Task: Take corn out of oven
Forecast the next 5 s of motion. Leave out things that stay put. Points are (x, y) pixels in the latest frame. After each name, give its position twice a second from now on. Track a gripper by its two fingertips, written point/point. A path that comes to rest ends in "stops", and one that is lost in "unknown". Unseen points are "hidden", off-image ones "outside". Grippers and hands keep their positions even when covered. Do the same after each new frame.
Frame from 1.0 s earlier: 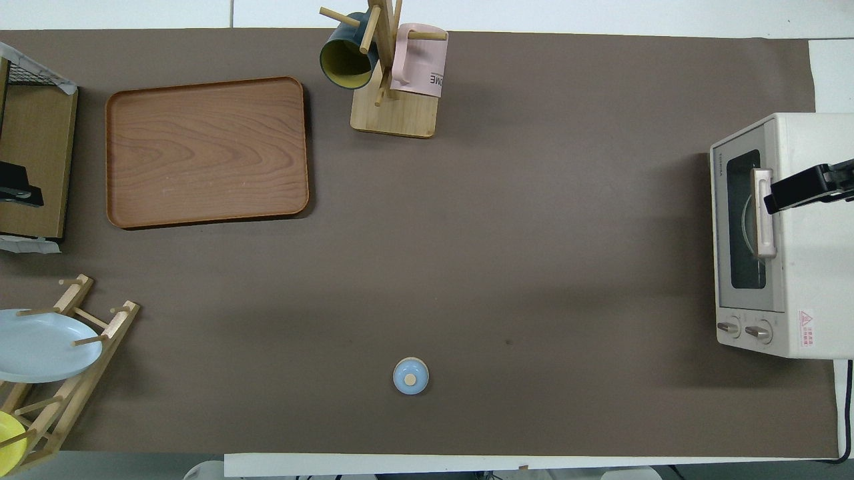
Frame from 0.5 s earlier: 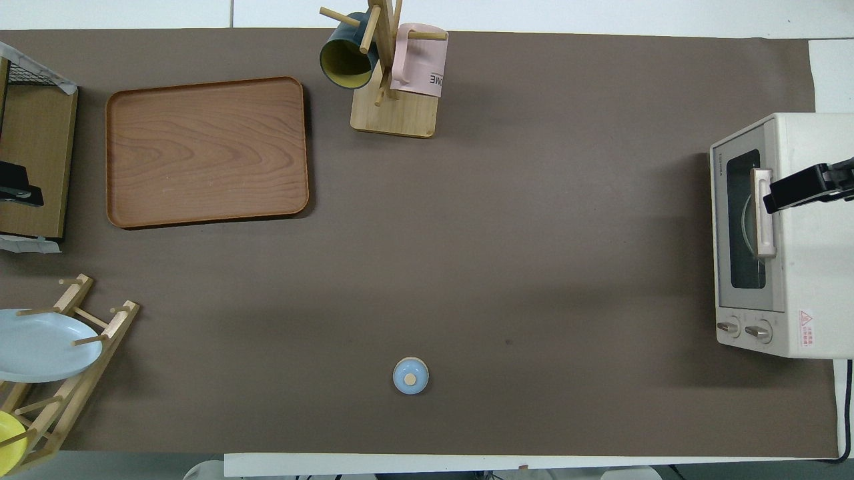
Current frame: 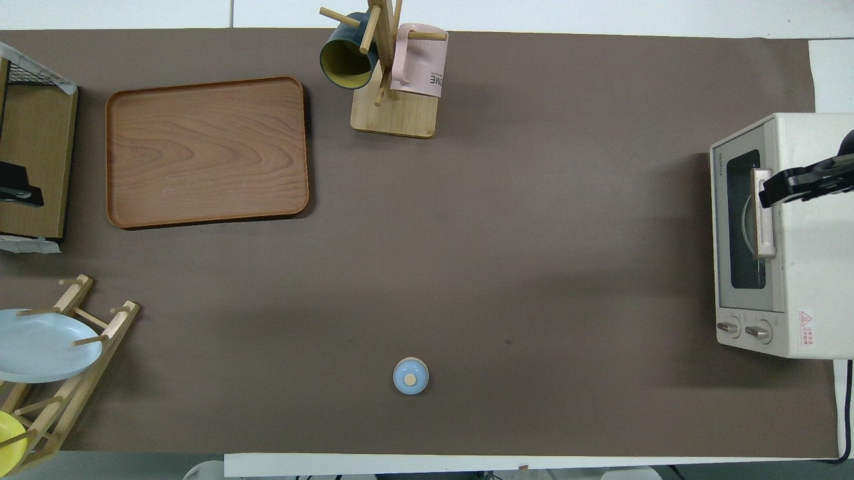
oven door with glass window: (747, 217) (747, 217) (744, 217) (700, 221) (677, 226) stops
light green plate: hidden hidden hidden hidden (738, 231) (738, 231) (738, 231) (736, 228) (731, 219) hidden (435, 246)
yellow corn cob: hidden hidden hidden (753, 231) (753, 231) (753, 231) hidden hidden hidden hidden (440, 244)
robot's right gripper: (808, 193)/(766, 200) (761, 209)/(760, 210) (758, 213)/(757, 213) (667, 208)/(666, 208) (621, 208)/(619, 208) (667, 197)/(634, 197) (704, 218)/(667, 217) (696, 224)/(673, 225) (666, 221)/(663, 222) (510, 223)/(509, 223) (378, 241)/(377, 241)

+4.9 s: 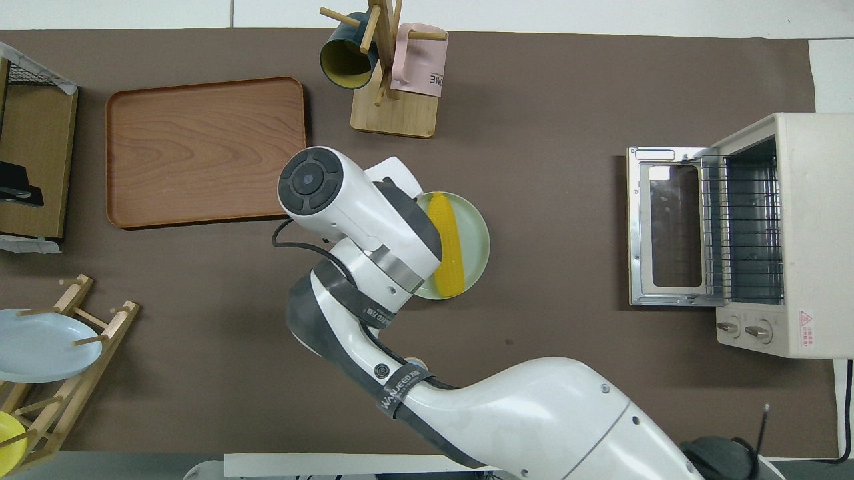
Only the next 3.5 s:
oven door with glass window: (674, 227) (674, 227) (674, 227) (674, 227) (674, 227) (678, 225) (720, 218) (746, 217)
light green plate: (439, 245) (418, 247) stops
yellow corn cob: (446, 244) (418, 245) (418, 245) (421, 245) (337, 203) (212, 146) stops
robot's left gripper: (30, 197)/outside (62, 204)/outside (356, 227)/(306, 244) (429, 233)/(387, 247) (384, 208)/(357, 218) (212, 135)/(183, 140) (135, 137)/(72, 149) (67, 173)/outside
robot's right gripper: (392, 239)/(391, 238) (377, 220)/(354, 215) (526, 166)/(520, 166) (598, 203)/(597, 203) (616, 217)/(616, 217) (626, 218)/(625, 218) (701, 206)/(701, 206) (757, 209)/(732, 212)

